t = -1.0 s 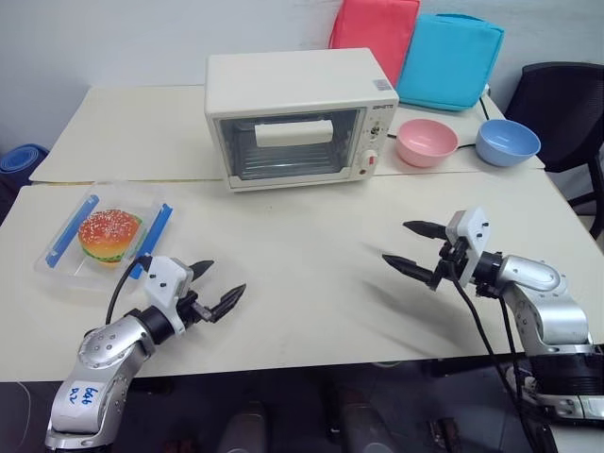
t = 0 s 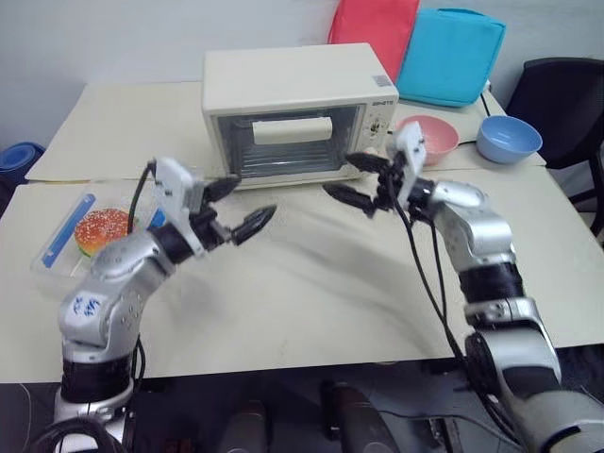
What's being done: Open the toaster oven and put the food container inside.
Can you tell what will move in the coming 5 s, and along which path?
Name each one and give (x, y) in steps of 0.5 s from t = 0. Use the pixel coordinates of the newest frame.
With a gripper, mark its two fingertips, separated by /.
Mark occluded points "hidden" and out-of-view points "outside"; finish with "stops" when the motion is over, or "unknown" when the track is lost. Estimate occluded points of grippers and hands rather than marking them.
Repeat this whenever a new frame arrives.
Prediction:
glass toaster oven door with white handle: (288, 143) (283, 145) (279, 148) (281, 164) (287, 179) (293, 201) (297, 209) stops
clear food container with blue clips and burger: (102, 233) (93, 236) (85, 239) (87, 239) (91, 237) (96, 235) (104, 233) (109, 231) (103, 233) (108, 229) (164, 207)
left gripper: (242, 177)/(277, 206) (229, 149)/(266, 177) (209, 130)/(248, 159) (207, 107)/(221, 116) (236, 157)/(241, 160) (242, 210)/(247, 213) (209, 230)/(213, 233) (115, 249)/(120, 254) (87, 256)/(91, 265) (85, 258)/(88, 264) (124, 231)/(128, 236)
right gripper: (344, 157)/(322, 186) (326, 143)/(306, 175) (312, 140)/(295, 175) (311, 164)/(296, 199) (327, 184)/(313, 220) (371, 226)/(363, 268) (354, 206)/(349, 253) (338, 200)/(340, 251) (338, 197)/(339, 248) (346, 202)/(344, 250) (362, 209)/(357, 255)

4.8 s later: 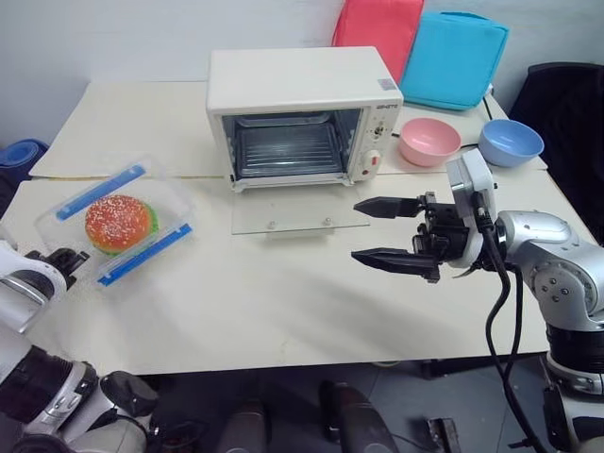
glass toaster oven door with white handle: (299, 209) (299, 209) (299, 210) (296, 213) (298, 214) (298, 213) (295, 212) (294, 212) (291, 213) (285, 172) (284, 144)
clear food container with blue clips and burger: (116, 223) (237, 183) (290, 180) (295, 192) (298, 196) (296, 180) (286, 151) (285, 148) stops
left gripper: (80, 252)/(85, 257) (189, 200)/(192, 205) (241, 184)/(243, 189) (240, 181)/(243, 186) (240, 216)/(245, 220) (259, 218)/(264, 222) (277, 174)/(280, 176) (216, 188)/(226, 203) (173, 187)/(194, 219) (153, 180)/(181, 219) (146, 180)/(175, 218)
right gripper: (353, 207)/(351, 254) (375, 213)/(366, 256) (393, 218)/(378, 258) (399, 219)/(381, 258) (368, 235)/(359, 256) (337, 221)/(334, 228) (319, 176)/(317, 180) (336, 228)/(335, 232) (344, 239)/(342, 242) (372, 181)/(367, 186) (407, 165)/(395, 178)

